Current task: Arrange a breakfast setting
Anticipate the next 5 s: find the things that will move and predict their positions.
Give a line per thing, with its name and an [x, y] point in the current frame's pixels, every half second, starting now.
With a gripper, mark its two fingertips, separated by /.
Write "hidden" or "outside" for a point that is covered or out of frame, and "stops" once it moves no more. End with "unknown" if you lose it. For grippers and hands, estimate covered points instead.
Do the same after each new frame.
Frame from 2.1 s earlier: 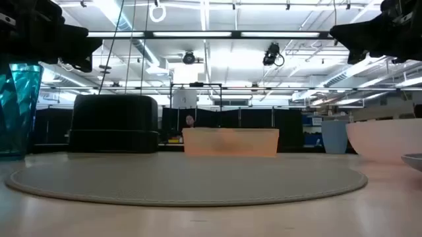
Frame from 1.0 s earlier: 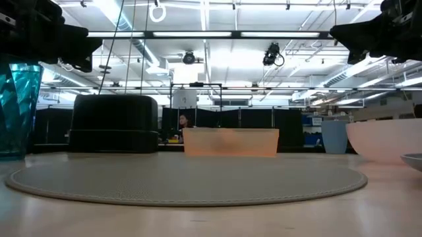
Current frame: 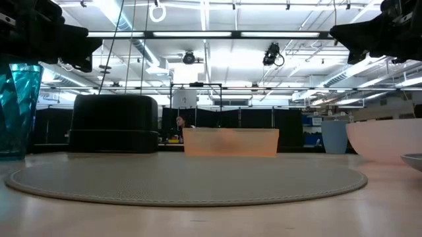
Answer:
pale pink bowl: [397, 140] [397, 140] [397, 140] [397, 140] [397, 140] [397, 140] [397, 140] [397, 140] [396, 139] [392, 137] [389, 134]
robot's left gripper: [101, 42]/[87, 33] [101, 41]/[87, 28] [103, 43]/[90, 31] [107, 22]/[98, 11] outside outside [135, 16]/outside outside outside outside outside
robot's right gripper: [330, 32]/[329, 34] [330, 32]/[329, 34] [329, 33]/[328, 34] [320, 27]/[320, 29] [287, 14]/[288, 18] [278, 30]/[278, 30] [328, 87]/[333, 89] [338, 112]/[352, 112] [344, 111]/[361, 111] [344, 124]/[366, 124] [353, 146]/[364, 145]

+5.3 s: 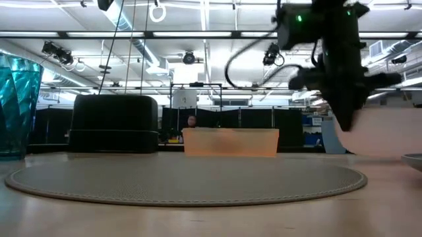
pale pink bowl: [387, 132] [291, 94] [226, 95] [220, 134] [242, 137] [247, 130] [251, 138] stops
round grey placemat: [187, 179] [187, 179] [187, 179] [197, 176] [241, 171] stops
robot's right gripper: [346, 130]/[348, 130] [271, 65]/[271, 65] [247, 93]/[246, 93] [250, 137]/[249, 137] [270, 136]/[269, 135] [276, 128]/[275, 128] [278, 136]/[273, 134] [287, 84]/[279, 83] [382, 73]/[408, 75] [412, 128]/outside outside

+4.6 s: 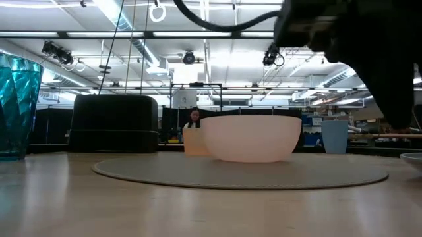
pale pink bowl: [251, 138] [251, 138] [251, 138] [251, 138] [251, 138] [251, 138] [251, 138] hidden [236, 138] stops
round grey placemat: [241, 171] [241, 171] [241, 171] [241, 171] [241, 171] [241, 171] [236, 171] [215, 169] [207, 169] stops
grey plate: [418, 162] [417, 162] [419, 162] [420, 154] [419, 138] [404, 93] [350, 74] [252, 63] [160, 55] [113, 81] [98, 156]
robot's right gripper: [409, 133]/outside outside outside outside outside outside outside outside outside [201, 40]/[200, 41] [213, 104]/[205, 103]

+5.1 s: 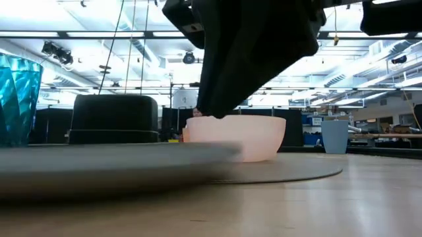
pale pink bowl: [236, 138] [236, 138] [236, 138] [240, 138] [247, 138] [249, 138] [242, 138] [238, 138] stops
round grey placemat: [207, 169] [207, 169] [207, 169] [211, 169] [219, 170] [224, 170] stops
grey plate: [96, 171] [99, 172] [99, 172] [102, 173] [108, 175] stops
robot's right gripper: [216, 113]/[207, 111] [283, 52]/[275, 56] [284, 141]/[284, 141] [306, 171]/[305, 169] [326, 150]/[324, 150] [321, 123]/[319, 122] [292, 127]/[291, 126] [301, 76]/[301, 76] [304, 54]/[306, 55] [308, 86]/[318, 85] [317, 112]/[330, 109]

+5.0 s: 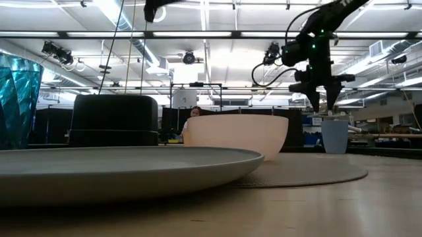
blue-grey cup: [335, 137] [335, 137] [335, 137] [331, 127] [319, 112] [298, 120] [284, 132] stops
robot's left gripper: outside [192, 18]/[194, 7] [193, 16]/[195, 6] [192, 12]/[194, 1] [185, 6]/outside outside outside outside outside outside outside
robot's right gripper: [317, 112]/[330, 109] [318, 126]/[328, 123] [320, 130]/[323, 129] [320, 125]/[321, 125] [306, 97]/[307, 97] [281, 109]/[281, 109] [269, 123]/[270, 123] [265, 121]/[271, 122] [245, 88]/[257, 92] [223, 79]/[229, 78] [224, 126]/[227, 120]

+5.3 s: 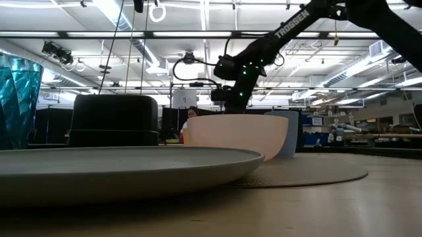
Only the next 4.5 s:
robot's right gripper: [224, 135]/[226, 128] [225, 130]/[226, 127] [216, 126]/[231, 128] [212, 113]/[229, 112] [215, 131]/[231, 127] [211, 132]/[227, 136] [199, 122]/[220, 134] [198, 117]/[221, 123] [191, 125]/[212, 134] [197, 134]/[218, 138]

